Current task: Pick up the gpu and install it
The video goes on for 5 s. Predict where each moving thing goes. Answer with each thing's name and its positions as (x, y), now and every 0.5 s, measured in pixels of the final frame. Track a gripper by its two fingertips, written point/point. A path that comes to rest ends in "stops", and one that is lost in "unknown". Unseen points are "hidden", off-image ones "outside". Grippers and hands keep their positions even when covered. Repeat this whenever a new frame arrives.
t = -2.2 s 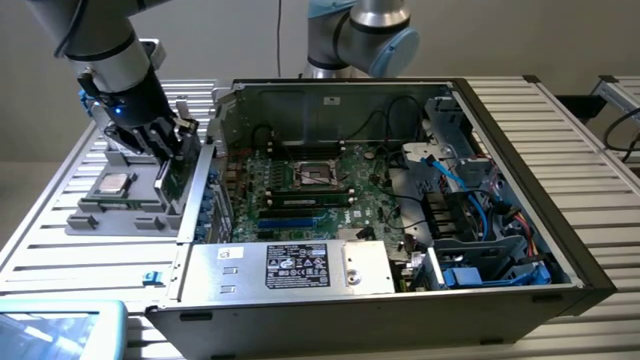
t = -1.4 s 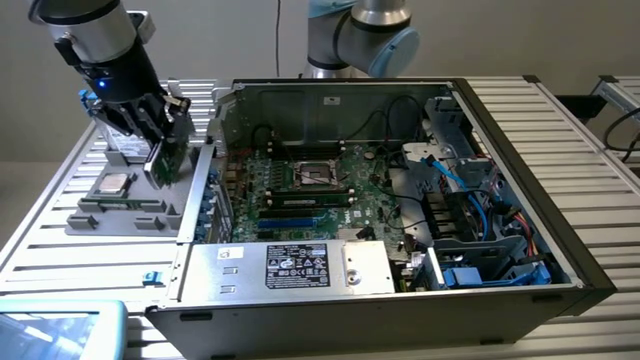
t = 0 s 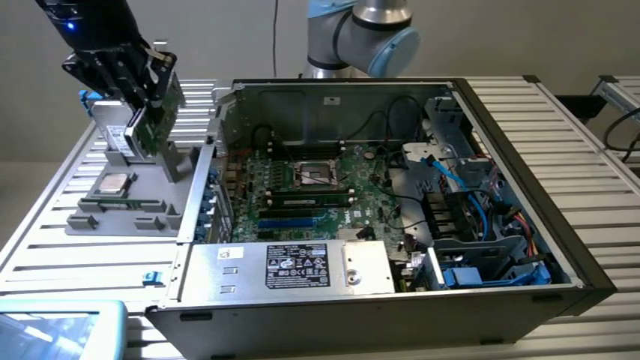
green graphics card with black cooler: (157, 117) (154, 104) (155, 95) (158, 87) (164, 87) (173, 87) (187, 86) (204, 86) (221, 86) (239, 86) (255, 86)
gripper: (157, 116)/(145, 116) (155, 103)/(142, 102) (155, 88)/(141, 88) (160, 81)/(146, 80) (163, 81)/(149, 80) (174, 81)/(159, 79) (191, 80)/(176, 78) (209, 80)/(194, 78) (227, 80)/(212, 79) (244, 81)/(230, 79) (262, 81)/(248, 79)

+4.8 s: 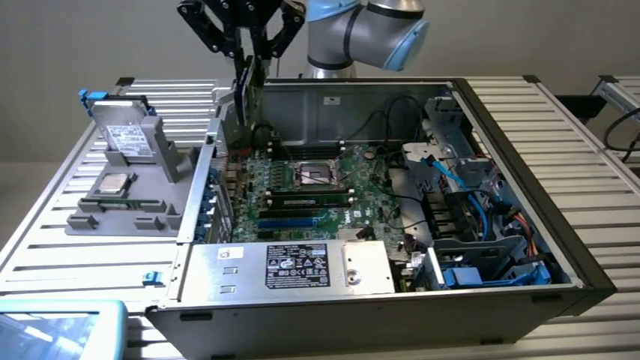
green graphics card with black cooler: (249, 86) (264, 86) (282, 86) (301, 85) (317, 85) (326, 85) (336, 85) (344, 85) stops
gripper: (255, 81)/(240, 79) (273, 81)/(258, 80) (291, 81)/(276, 80) (309, 81)/(294, 80) (326, 81)/(312, 79) (332, 81)/(317, 79) (342, 81)/(327, 79) (350, 81)/(335, 79) stops

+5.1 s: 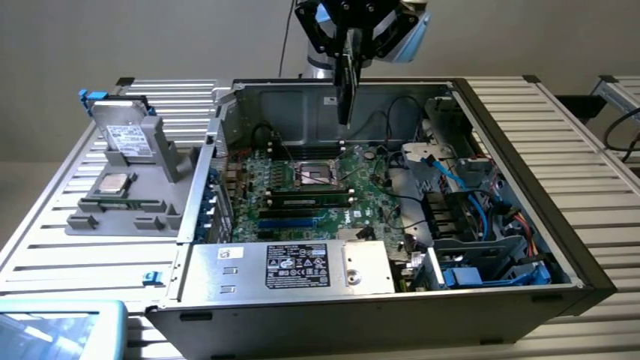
green graphics card with black cooler: (347, 85) (346, 85) (344, 85) (342, 85) (341, 85) (339, 85) (337, 85) (335, 85) (333, 85) stops
gripper: (352, 81)/(337, 79) (350, 80)/(336, 80) (349, 80)/(335, 80) (347, 79)/(334, 80) (346, 80)/(333, 81) (345, 80)/(332, 82) (344, 80)/(332, 83) (342, 81)/(331, 84) stops

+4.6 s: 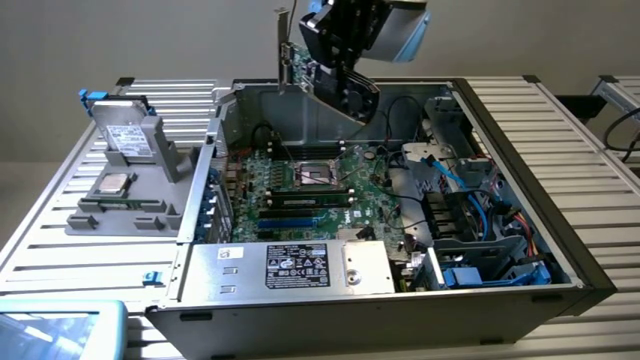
green graphics card with black cooler: (330, 85) (328, 86) (326, 87) (324, 87) (323, 88) (322, 90) (322, 92) (322, 93) stops
gripper: (340, 82)/(330, 87) (338, 84)/(330, 89) (337, 85)/(330, 91) (337, 86)/(331, 92) (336, 87)/(331, 94) (335, 88)/(332, 95) (335, 89)/(332, 97) (334, 91)/(333, 98) stops

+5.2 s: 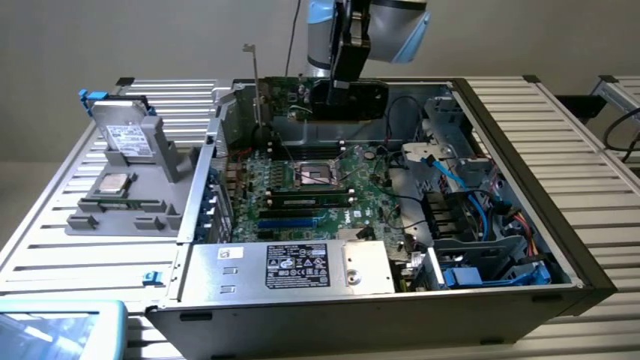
green graphics card with black cooler: (323, 99) (319, 100) (317, 101) (316, 103) (314, 110) (312, 115) (309, 120) (306, 126) (304, 132) (303, 138) (301, 143)
gripper: (336, 94)/(336, 102) (332, 95)/(333, 102) (330, 96)/(331, 103) (329, 98)/(330, 106) (328, 104)/(328, 112) (326, 110)/(327, 118) (323, 116)/(324, 124) (320, 121)/(320, 129) (318, 127)/(319, 135) (317, 133)/(317, 141) (315, 139)/(316, 147)

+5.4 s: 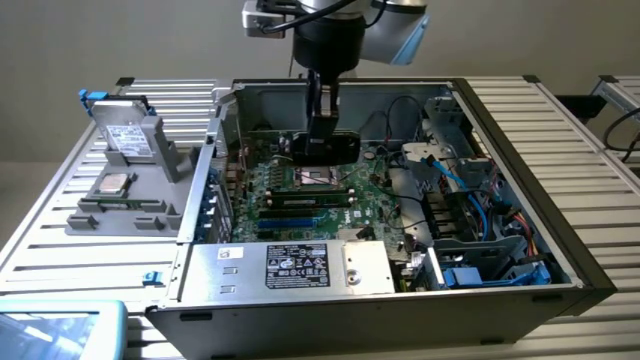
green graphics card with black cooler: (300, 148) (298, 152) (297, 157) (297, 163) (296, 169) (295, 175) (294, 180) (293, 186) (291, 189) (290, 192) (290, 195)
gripper: (314, 143)/(314, 151) (310, 146)/(311, 154) (310, 152)/(310, 160) (310, 157)/(310, 166) (309, 162)/(309, 171) (308, 169)/(308, 178) (306, 175)/(307, 184) (306, 181)/(306, 190) (304, 183)/(304, 192) (302, 186)/(302, 195) (301, 188)/(302, 198)

